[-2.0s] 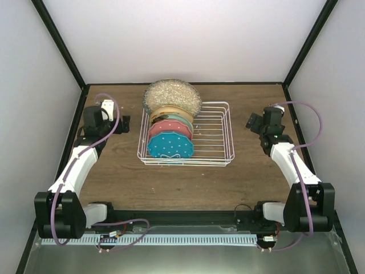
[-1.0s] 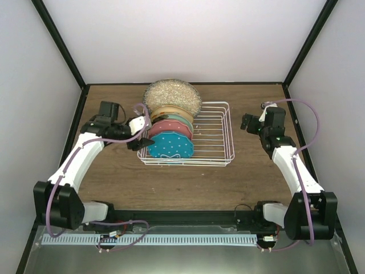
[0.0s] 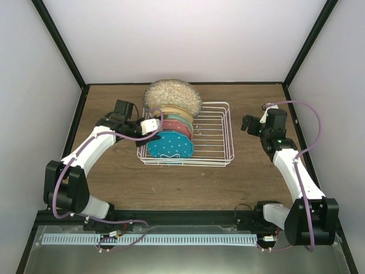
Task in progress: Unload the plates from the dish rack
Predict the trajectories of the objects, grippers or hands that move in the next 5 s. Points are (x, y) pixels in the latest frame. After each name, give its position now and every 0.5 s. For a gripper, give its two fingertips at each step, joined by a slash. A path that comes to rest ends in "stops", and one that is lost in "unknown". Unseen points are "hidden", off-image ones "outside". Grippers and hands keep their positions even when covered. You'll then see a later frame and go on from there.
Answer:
blue polka-dot plate: (170, 146) (168, 138) (154, 127) (129, 109) (109, 101) (113, 116) (115, 122) stops
robot's left gripper: (159, 134)/(160, 138) (155, 127)/(156, 130) (146, 110)/(148, 113) (96, 68)/(100, 69) (94, 110)/(95, 108) (99, 125)/(100, 122) (102, 136)/(105, 128) (86, 120)/(95, 110) (148, 98)/(155, 108) (159, 117)/(162, 128) (161, 120)/(162, 129)

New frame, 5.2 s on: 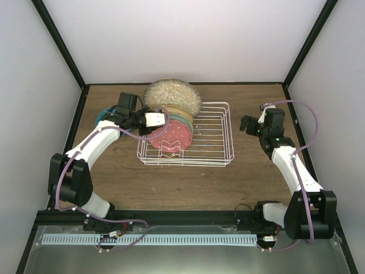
pink polka-dot plate: (170, 135) (167, 129) (158, 114) (149, 98) (109, 94) (103, 105) (111, 115) (114, 118) stops
robot's left gripper: (161, 120)/(162, 126) (162, 120)/(162, 123) (159, 111)/(160, 113) (126, 86)/(128, 87) (64, 89)/(66, 88) (88, 120)/(89, 119) (95, 122)/(96, 121) (96, 125)/(97, 124) (95, 127)/(104, 119) (103, 73)/(115, 76) (161, 105)/(163, 110)
robot's right gripper: (242, 119)/(262, 124) (242, 119)/(262, 124) (242, 119)/(262, 124) (240, 119)/(260, 124) (240, 119)/(259, 124) (241, 118)/(261, 123) (242, 120)/(262, 125) (244, 120)/(263, 125) (244, 120)/(264, 126) (237, 120)/(256, 124) (233, 119)/(252, 121)

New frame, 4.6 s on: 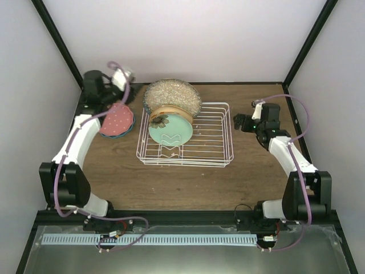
mint flower plate: (171, 130) (171, 130) (171, 130) (171, 130) (171, 130) (169, 127) (153, 111) (109, 98) (110, 131) (110, 154) (111, 158)
robot's left gripper: (134, 79)/(142, 85) (164, 110)/(165, 115) (166, 114)/(167, 120) (165, 110)/(167, 118) (166, 116)/(166, 117) (163, 114)/(163, 115) (153, 102)/(153, 103) (82, 102)/(83, 102) (85, 144)/(85, 144) (92, 159)/(93, 158) (92, 167)/(95, 162)
robot's right gripper: (234, 118)/(253, 120) (233, 121)/(252, 122) (234, 122)/(252, 124) (234, 122)/(252, 124) (234, 123)/(253, 124) (234, 123)/(253, 125) stops

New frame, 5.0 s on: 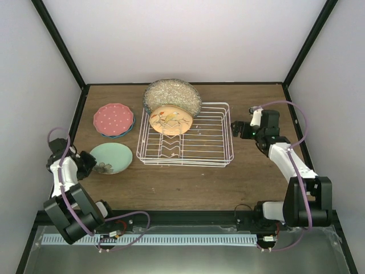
tan bird plate: (171, 120) (171, 120) (171, 120) (171, 120) (171, 120) (171, 120) (171, 119) (168, 113) (158, 97) (117, 106) (106, 123)
robot's left gripper: (92, 168)/(95, 162) (92, 172)/(96, 165) (72, 134)/(79, 124) (153, 72)/(160, 79) (173, 93)/(175, 105) (175, 106)/(175, 113) (175, 109)/(175, 110) (170, 102)/(170, 103) (155, 85)/(156, 86) (80, 96)/(81, 96) (84, 147)/(85, 146)

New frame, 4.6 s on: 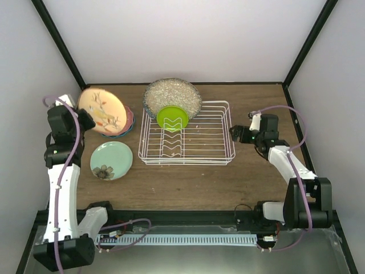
tan bird plate: (103, 111) (107, 127) (112, 144) (113, 151) (113, 155) (113, 158) stops
robot's left gripper: (81, 112)/(83, 111) (87, 151)/(88, 150) (93, 153)/(94, 152) (93, 157)/(96, 153) (93, 166)/(97, 161) (90, 169)/(98, 159) (107, 80)/(119, 77) (126, 78)/(136, 76) (127, 82)/(137, 80) (128, 85)/(138, 82) (129, 84)/(139, 82)
robot's right gripper: (230, 129)/(248, 131) (231, 130)/(248, 131) (231, 129)/(249, 130) (232, 129)/(250, 130) (232, 129)/(249, 130) (232, 129)/(249, 131) (230, 124)/(247, 126) (193, 91)/(198, 88) (173, 108)/(177, 104) (171, 109)/(176, 102) (172, 111)/(175, 106)

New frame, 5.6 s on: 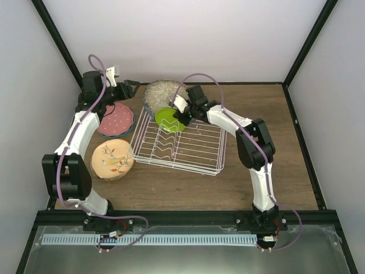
small lime green plate: (171, 120) (172, 107) (190, 63) (255, 53) (257, 104) (252, 112) (250, 115) (249, 117) stops
robot's left gripper: (129, 86)/(139, 83) (129, 85)/(139, 83) (128, 83)/(138, 81) (128, 81)/(138, 78) (127, 79)/(137, 77) (126, 81)/(137, 79) (126, 82)/(137, 80) (126, 82)/(137, 80) (122, 83)/(138, 80) stops
robot's right gripper: (174, 116)/(174, 115) (176, 107)/(177, 106) (188, 69)/(189, 68) (268, 56)/(269, 57) (263, 105)/(264, 106) (257, 116)/(259, 118) (254, 119)/(262, 128) (256, 98)/(268, 106) (198, 83)/(212, 73) (187, 89)/(197, 77) (178, 92)/(186, 81)

